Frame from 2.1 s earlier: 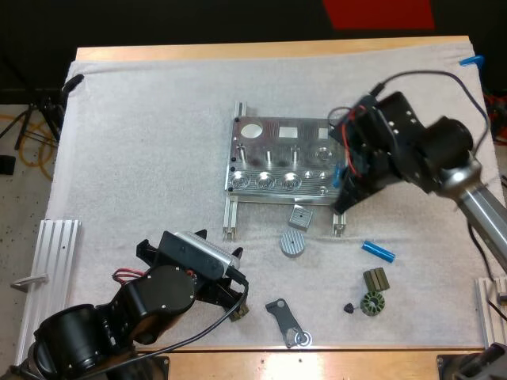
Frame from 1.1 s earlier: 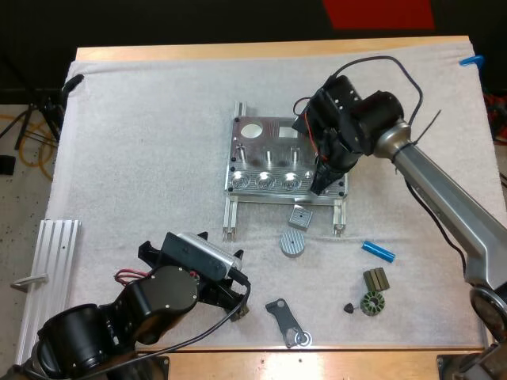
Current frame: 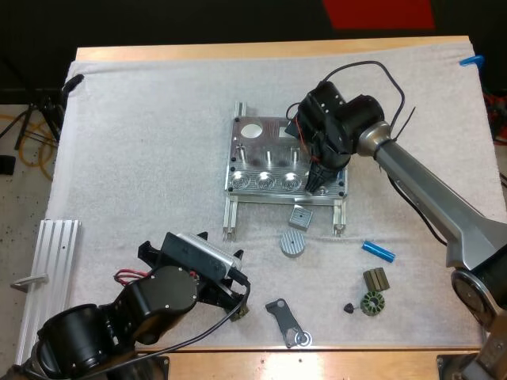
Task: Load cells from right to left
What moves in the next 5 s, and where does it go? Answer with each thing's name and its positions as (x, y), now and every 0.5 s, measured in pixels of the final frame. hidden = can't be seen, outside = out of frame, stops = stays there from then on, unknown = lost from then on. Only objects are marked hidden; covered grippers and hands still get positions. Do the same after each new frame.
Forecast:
robot's left gripper: (222, 250) (222, 250) (222, 250) (222, 250) (222, 250) (222, 250) (222, 250) (222, 250) (223, 249) (243, 246) (259, 250)
robot's right gripper: (326, 158) (326, 161) (327, 162) (327, 162) (331, 143) (331, 142) (342, 145) (367, 158) (394, 167) (429, 170) (456, 195)

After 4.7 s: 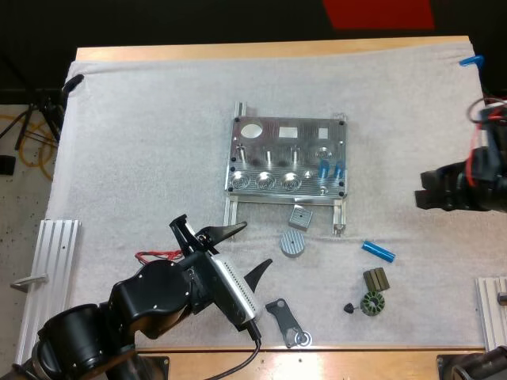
robot's left gripper: (252, 249) (263, 255) (298, 267) (321, 229) (350, 219) (369, 235) (381, 242) (381, 245) (382, 245) (382, 243) (394, 236)
robot's right gripper: (443, 173) (456, 224) (459, 270) (448, 292) stops

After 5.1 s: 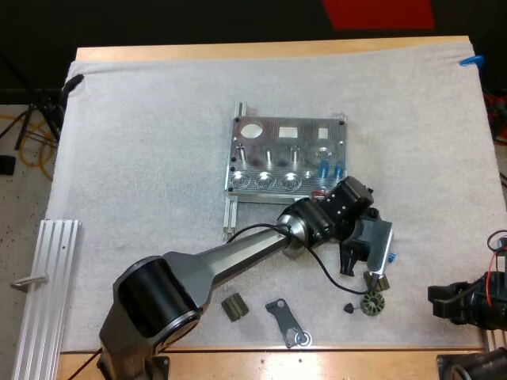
robot's left gripper: (392, 238) (398, 247) (388, 234) (377, 240) (379, 242) (381, 245) (372, 258) (376, 250) (359, 236) (337, 220) (312, 236)
robot's right gripper: (448, 290) (447, 290) (447, 290) (447, 290) (446, 291) (446, 291) (449, 289) (450, 283) (460, 266) (435, 253) (418, 247)

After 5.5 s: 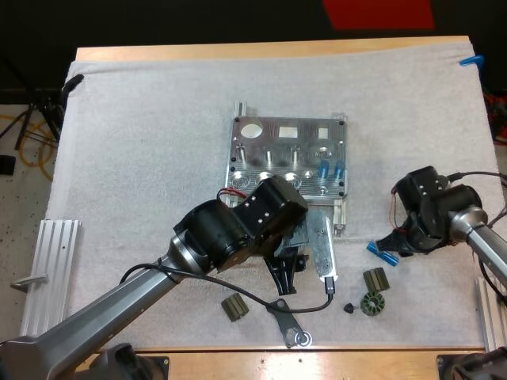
blue cylindrical battery cell: (383, 253) (376, 261) (367, 267) (364, 268) (364, 268) (363, 269) (358, 270) (337, 274) (329, 275) stops
olive ribbed cylinder: (376, 280) (376, 281) (361, 284) (356, 285) stops
robot's left gripper: (310, 238) (306, 236) (305, 235) (304, 235) (307, 232) (307, 232) (307, 232) (307, 232) (301, 236) (288, 240) (294, 254)
robot's right gripper: (417, 242) (399, 250) (356, 257) (388, 229) (414, 254) (408, 254) (385, 257) (358, 257) (375, 247) (389, 256) (388, 279)

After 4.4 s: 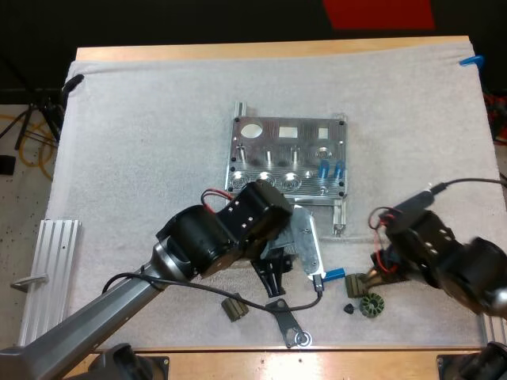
blue cylindrical battery cell: (329, 275) (329, 275) (329, 275) (329, 275) (329, 275) (329, 275) (330, 275) (330, 262) (322, 256) (311, 260) (305, 267)
robot's left gripper: (292, 238) (292, 255) (298, 255) (316, 266) (322, 275) (326, 275) (331, 272) (326, 261) (315, 256) (298, 262) (300, 271)
robot's right gripper: (388, 252) (388, 278) (388, 280) (386, 282) (386, 282) (386, 282) (386, 282) (404, 280) (379, 263) (360, 265) (336, 259)

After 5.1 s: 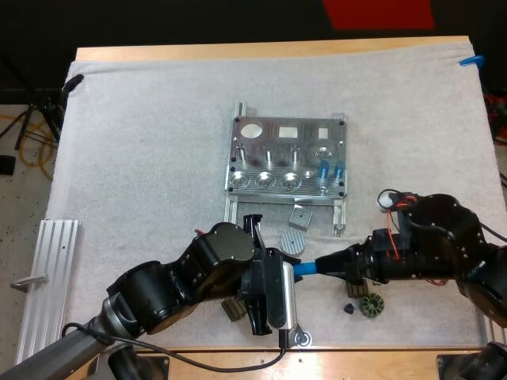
blue cylindrical battery cell: (304, 268) (305, 268) (306, 267) (321, 262) (333, 256) (344, 236) hidden hidden hidden hidden hidden
robot's left gripper: (300, 270) (301, 270) (300, 268) (287, 270) (245, 248) (229, 242) (219, 253) stops
robot's right gripper: (332, 258) (330, 260) (330, 259) (336, 254) (346, 250) (356, 230) (341, 189) (319, 162) (312, 156) (308, 160) (306, 160)

